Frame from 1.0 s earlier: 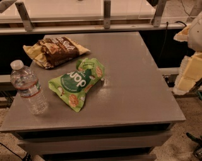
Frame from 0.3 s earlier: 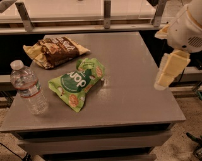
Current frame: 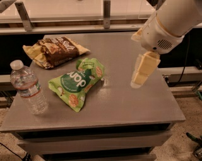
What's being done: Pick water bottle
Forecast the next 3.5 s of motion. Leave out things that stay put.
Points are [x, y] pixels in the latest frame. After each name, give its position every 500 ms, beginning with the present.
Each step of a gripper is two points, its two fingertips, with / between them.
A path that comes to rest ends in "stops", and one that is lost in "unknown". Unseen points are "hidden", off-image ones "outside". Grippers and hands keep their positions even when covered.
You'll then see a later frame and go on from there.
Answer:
clear plastic water bottle: [29, 88] [29, 88] [29, 88] [29, 88] [29, 88] [29, 88] [27, 91] [24, 93]
robot gripper: [135, 86]/[132, 38] [108, 87]/[105, 42] [83, 89]/[81, 45] [62, 91]/[61, 47] [45, 96]/[45, 50] [35, 104]/[33, 62] [25, 103]/[25, 72] [19, 101]/[21, 77]

